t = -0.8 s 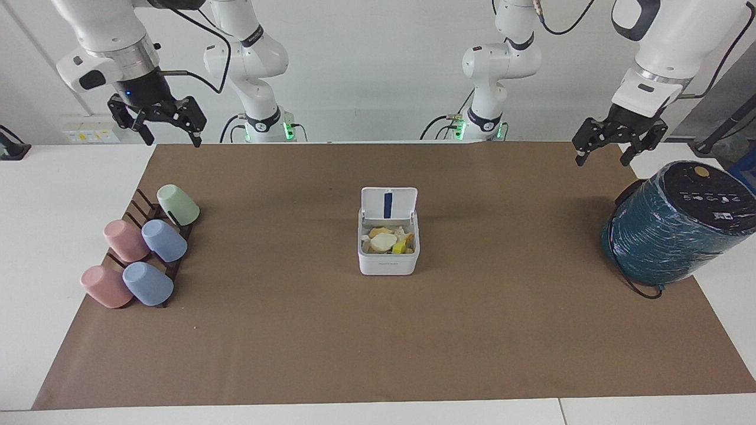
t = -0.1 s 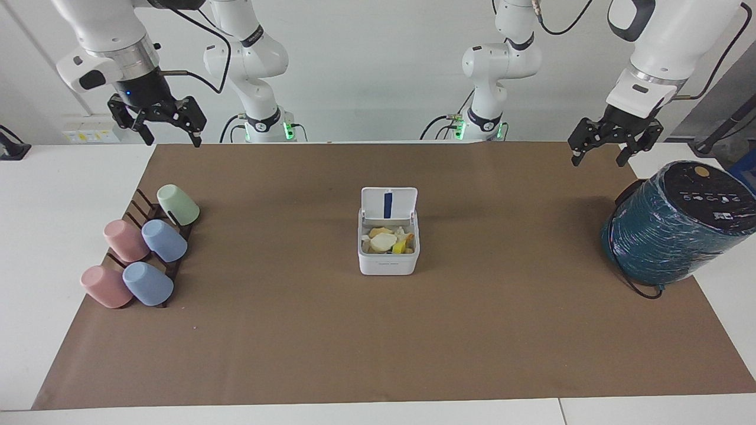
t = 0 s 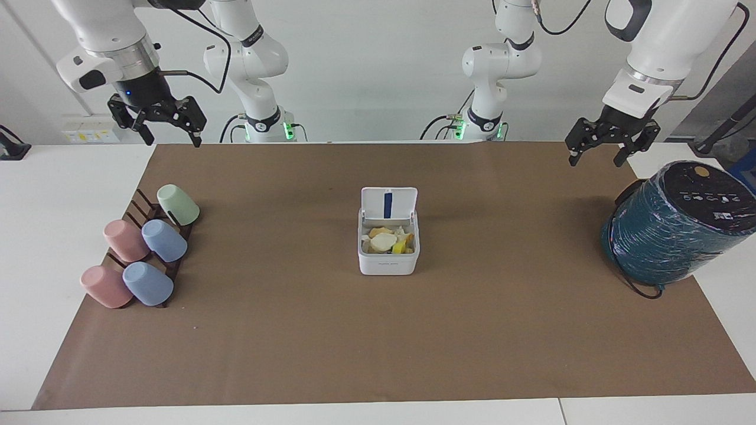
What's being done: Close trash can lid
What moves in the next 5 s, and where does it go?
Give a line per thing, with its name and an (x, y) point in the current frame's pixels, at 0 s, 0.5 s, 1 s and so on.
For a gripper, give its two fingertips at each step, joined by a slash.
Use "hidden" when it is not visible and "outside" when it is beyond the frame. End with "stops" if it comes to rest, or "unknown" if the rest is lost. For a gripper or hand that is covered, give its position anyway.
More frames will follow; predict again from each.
white trash can lid: (389, 203) (389, 203) (389, 203) (389, 203) (389, 203) (389, 207) (389, 214) (388, 225) stops
right gripper: (573, 165)/(618, 166) (524, 170)/(570, 176) (463, 161)/(498, 167) (426, 156)/(439, 158) (403, 170)/(405, 170) (392, 192)/(395, 192) (390, 212)/(392, 212) (388, 232)/(391, 232) (389, 235)/(392, 235) (410, 218)/(422, 219) (459, 210)/(493, 211)

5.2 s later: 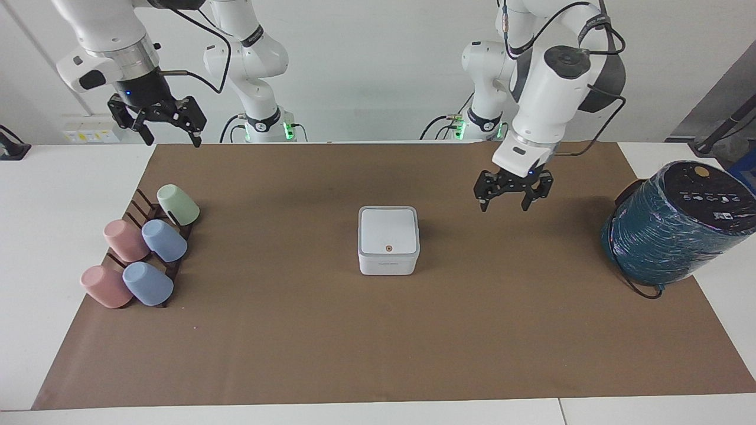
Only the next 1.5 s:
right gripper: (483, 211)/(524, 210) (548, 194)/(589, 192) (580, 163)/(622, 160) (580, 156)/(622, 154)

